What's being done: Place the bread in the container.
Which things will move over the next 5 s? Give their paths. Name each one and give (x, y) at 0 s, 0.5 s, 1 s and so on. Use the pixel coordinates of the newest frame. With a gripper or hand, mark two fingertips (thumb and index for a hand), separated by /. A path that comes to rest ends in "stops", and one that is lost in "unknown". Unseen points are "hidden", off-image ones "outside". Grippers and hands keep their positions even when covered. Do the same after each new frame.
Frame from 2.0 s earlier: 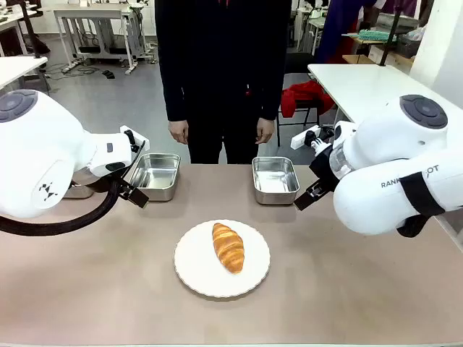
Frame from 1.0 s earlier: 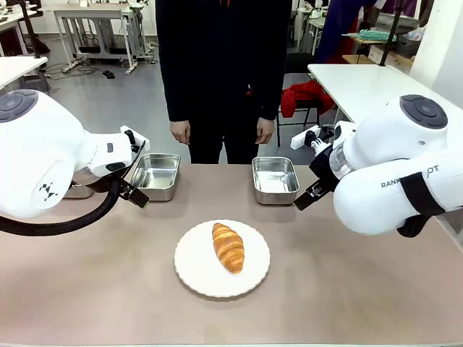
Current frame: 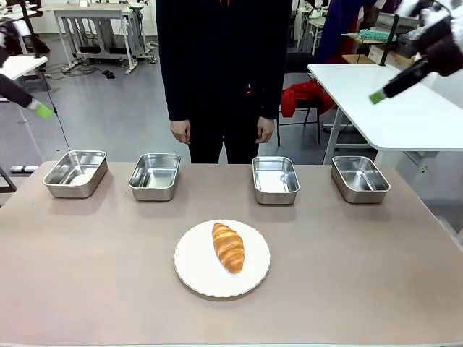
robot's left gripper: (50, 118)/(42, 111) (30, 117)/(24, 109) (4, 103)/outside outside outside outside outside stops
robot's right gripper: (391, 88)/(372, 101) (396, 91)/(378, 104) (424, 87)/(410, 99) (448, 86)/(437, 97) (456, 82)/(447, 93) (458, 78)/(450, 90) stops

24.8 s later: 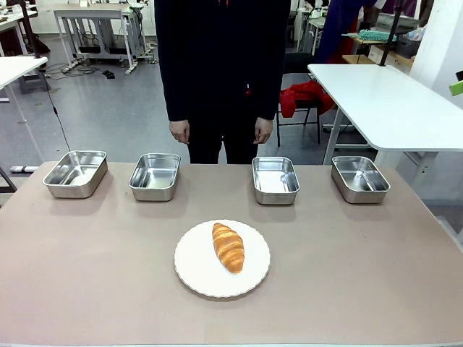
hand on the left: (187, 140)/(187, 143) (187, 140)/(187, 143) (187, 140)/(187, 142) (188, 140)/(188, 142) (188, 140)/(188, 142) (189, 140)/(189, 142) (176, 142)/(174, 148) (135, 143)/(122, 149) (113, 142)/(94, 147) (114, 143)/(96, 149) (116, 143)/(97, 151)
hand on the right: (257, 139)/(255, 143) (257, 139)/(254, 142) (257, 137)/(255, 142) (257, 138)/(255, 142) (258, 138)/(256, 142) (258, 138)/(256, 142) (258, 138)/(256, 142) (260, 136)/(257, 140) (268, 135)/(265, 139) (280, 135)/(277, 139) (292, 134)/(288, 138)

